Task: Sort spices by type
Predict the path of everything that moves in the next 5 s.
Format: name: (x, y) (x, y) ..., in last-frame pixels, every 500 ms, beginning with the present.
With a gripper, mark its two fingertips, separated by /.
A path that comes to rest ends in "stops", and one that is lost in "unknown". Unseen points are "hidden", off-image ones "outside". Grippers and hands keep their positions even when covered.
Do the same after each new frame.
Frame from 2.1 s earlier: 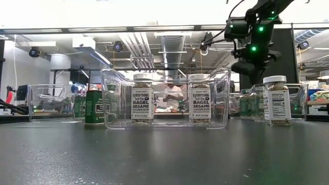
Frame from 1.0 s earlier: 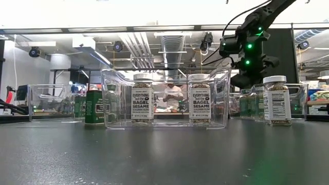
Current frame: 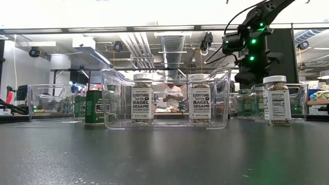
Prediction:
right gripper: (250, 95)/(253, 94) (260, 90)/(263, 89) (264, 91)/(268, 89) (263, 93)/(266, 92) (259, 90)/(263, 89) (254, 84)/(257, 82) (248, 72)/(251, 71) (240, 53)/(243, 53) (232, 33)/(235, 35) (225, 21)/(227, 24) (272, 12)/(277, 13)

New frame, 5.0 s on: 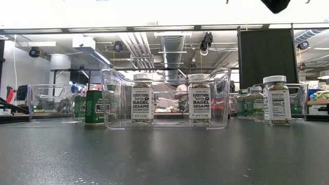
green rectangular spice tin: hidden hidden hidden hidden hidden (309, 72) (191, 23) (135, 5) (119, 2) (116, 1) hidden
right gripper: (272, 12)/(277, 13) (302, 15)/(305, 16) outside outside outside (306, 44)/(316, 41) outside outside outside outside outside

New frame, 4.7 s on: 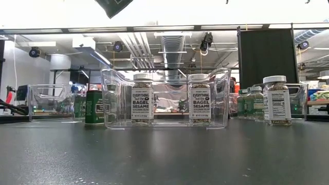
green rectangular spice tin: (115, 1) hidden hidden hidden hidden hidden (155, 3) (156, 3) (141, 13) (105, 36) (73, 59)
right gripper: outside outside outside outside outside outside (157, 1)/(161, 6) (158, 1)/(162, 7) (161, 1)/(165, 8) (168, 1)/(174, 11) (175, 3)/(181, 14)

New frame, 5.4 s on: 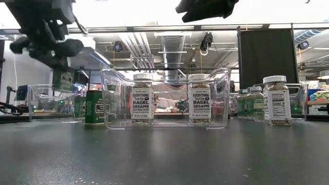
green rectangular spice tin: (64, 80) (70, 88) (67, 95) (67, 98) (69, 99) (69, 99) (68, 99) (69, 99) (68, 101) (62, 106) (62, 106)
left gripper: (66, 71)/(62, 73) (72, 81)/(68, 82) (69, 88)/(66, 88) (70, 91)/(67, 91) (71, 92)/(68, 92) (71, 92)/(68, 92) (71, 92)/(68, 92) (72, 93)/(68, 92) (73, 94)/(66, 93) (76, 92)/(65, 90) (77, 82)/(74, 83)

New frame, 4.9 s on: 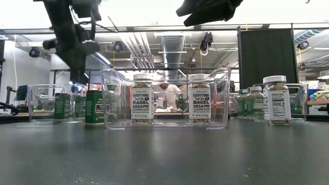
green rectangular spice tin: (62, 106) (62, 106) (62, 106) (62, 106) (59, 106) (56, 106) stops
left gripper: (78, 82)/(74, 83) (76, 83)/(73, 84) (75, 86)/(72, 86) (74, 93)/(71, 93) (69, 97)/(66, 97) (71, 89)/(68, 88) (89, 64)/(86, 64) (94, 44)/(91, 44) (88, 34)/(85, 36) (85, 41)/(82, 42) (74, 33)/(72, 34)
right gripper: (176, 13)/(185, 24) (177, 14)/(185, 25) (178, 16)/(186, 27) (179, 20)/(187, 30) (180, 21)/(187, 32) (180, 21)/(187, 32) (180, 22)/(188, 32) (180, 23)/(189, 33) (211, 23)/(220, 36) (228, 17)/(234, 33) (270, 25)/(275, 32)

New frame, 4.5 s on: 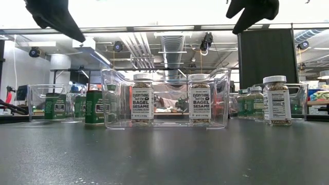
green-label spice jar: (111, 103) (111, 103) (111, 103) (111, 103) (111, 103) (111, 103) (111, 103) (111, 103) (111, 103) (111, 103) (112, 93)
left gripper: (85, 41)/(82, 42) (74, 33)/(72, 34) (63, 26)/(61, 27) (102, 33)/(100, 34) (109, 62)/(112, 60) (106, 70)/(110, 69) (108, 78)/(115, 78) (106, 82)/(117, 81) (103, 86)/(119, 84) (104, 91)/(118, 89) (108, 83)/(114, 82)
right gripper: (228, 17)/(234, 33) (270, 25)/(275, 32) (312, 32)/(316, 31) (284, 20)/(288, 20) (270, 22)/(274, 22) (267, 22)/(270, 22) (266, 22)/(270, 22) (266, 22)/(269, 22) (265, 22)/(269, 22) (264, 22)/(268, 22) (261, 22)/(264, 23)

